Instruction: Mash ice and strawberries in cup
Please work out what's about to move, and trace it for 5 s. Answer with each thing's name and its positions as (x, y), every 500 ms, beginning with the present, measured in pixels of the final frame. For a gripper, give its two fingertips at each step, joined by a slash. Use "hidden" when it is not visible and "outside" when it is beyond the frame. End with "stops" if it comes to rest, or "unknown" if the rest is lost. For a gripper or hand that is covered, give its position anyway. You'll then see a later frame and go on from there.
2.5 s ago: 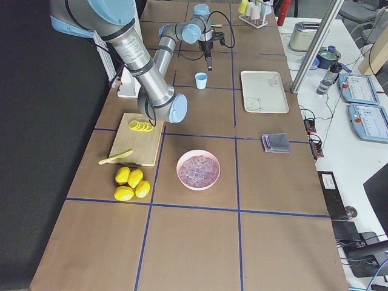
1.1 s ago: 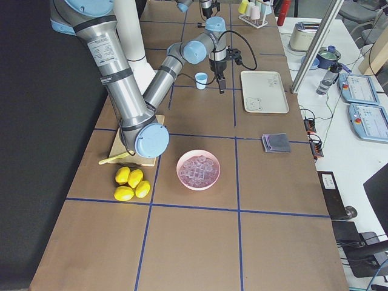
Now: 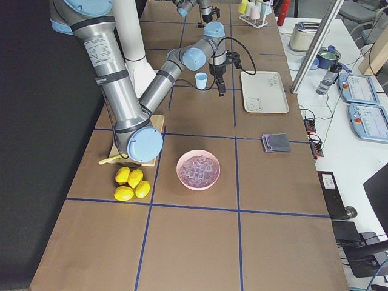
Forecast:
robot's left gripper: (210, 33)/(210, 38) (210, 34)/(210, 38) (210, 33)/(210, 35) (212, 29)/(212, 31) (218, 33)/(219, 34) (212, 48)/(213, 50) (206, 62)/(207, 64) (202, 70)/(204, 72) (201, 73)/(202, 76) (201, 73)/(202, 76) (200, 66)/(203, 72)
robot's right gripper: (217, 84)/(221, 96) (217, 84)/(221, 96) (217, 82)/(221, 94) (217, 82)/(221, 94) (218, 85)/(222, 97) (218, 86)/(221, 98) (219, 88)/(222, 100) (223, 100)/(227, 113) (229, 122)/(235, 138) (229, 136)/(234, 154) (228, 149)/(233, 168)

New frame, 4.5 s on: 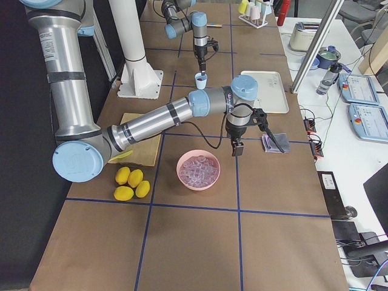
robot's left gripper: (201, 73)/(202, 76) (201, 65)/(203, 71) (209, 44)/(209, 52) (217, 26)/(215, 33) (216, 11)/(215, 18) (217, 16)/(216, 22) (216, 20)/(216, 25) (216, 21)/(216, 26) (215, 22)/(215, 28) stops
robot's right gripper: (229, 137)/(234, 155) (228, 150)/(232, 169) (224, 174)/(229, 195) (223, 179)/(227, 201) stops

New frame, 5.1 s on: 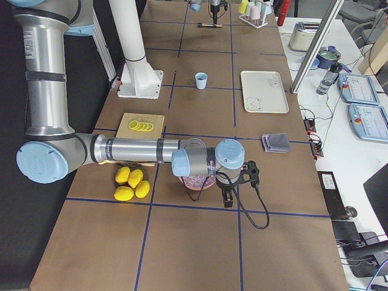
metal muddler with black tip: (210, 25) (210, 25) (211, 24) (213, 23) (221, 17) (228, 11) (228, 12) (227, 13) (215, 23) (201, 35) (197, 40)
robot's left gripper: (213, 24)/(213, 29) (213, 25)/(213, 29) (213, 26)/(213, 28) (216, 26)/(216, 27) (225, 17)/(225, 19) (234, 10)/(233, 11) (237, 2)/(235, 3) (233, 9)/(231, 10) (215, 27)/(212, 28) (200, 34)/(197, 36) (200, 36)/(197, 38)
robot's right gripper: (223, 180)/(226, 202) (223, 180)/(226, 202) (223, 180)/(226, 202) (224, 180)/(227, 201) (225, 178)/(228, 200) (227, 177)/(231, 198) stops

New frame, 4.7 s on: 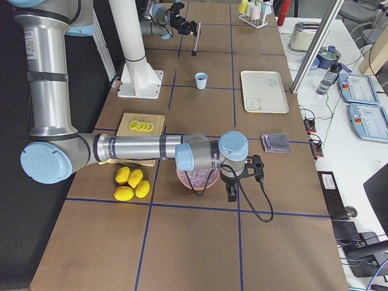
metal muddler with black tip: (196, 39) (198, 40) (202, 46) (207, 51) (210, 54) (210, 56) (208, 58) (206, 60) (205, 63) stops
robot's left gripper: (200, 35)/(197, 36) (201, 36)/(198, 38) (205, 38)/(202, 40) (210, 46)/(207, 48) (215, 54)/(213, 56) (210, 51)/(207, 52) (208, 55)/(205, 56) (209, 56)/(206, 58) (209, 59)/(206, 61) (209, 63)/(207, 64) (210, 63)/(207, 64)

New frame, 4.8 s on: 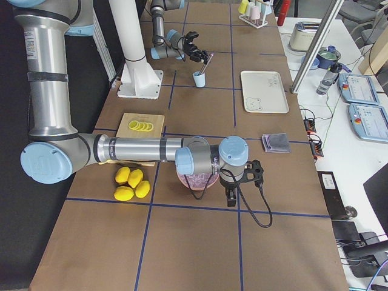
metal muddler with black tip: (205, 67) (210, 59) (216, 51) (220, 43) (222, 35) (223, 27) (222, 22) (217, 24) (214, 24) (212, 24) (211, 24)
robot's left gripper: (209, 63)/(207, 65) (211, 60)/(208, 61) (217, 45)/(214, 46) (230, 40)/(227, 41) (237, 36)/(236, 36) (235, 28)/(235, 28) (226, 24)/(227, 25) (221, 26)/(221, 27) (217, 26)/(217, 28) stops
robot's right gripper: (228, 180)/(230, 201) (228, 180)/(230, 201) (227, 179)/(230, 201) (226, 180)/(228, 201) (224, 180)/(225, 202) (224, 177)/(226, 198) (226, 175)/(228, 196) (227, 173)/(229, 194) stops

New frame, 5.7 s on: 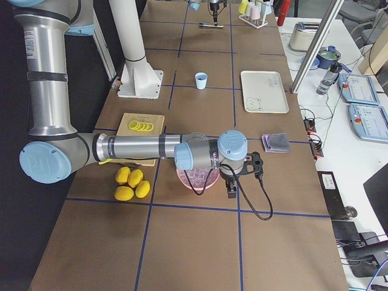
robot's left gripper: (215, 25)/(215, 27) (216, 22)/(215, 27) (215, 18)/(213, 22) (216, 12)/(214, 16) (217, 2)/(215, 6) outside stops
robot's right gripper: (228, 171)/(230, 192) (228, 171)/(231, 192) (228, 171)/(231, 193) (228, 171)/(231, 193) (228, 172)/(231, 193) (227, 172)/(230, 194) (226, 176)/(228, 197) (223, 181)/(224, 203) stops

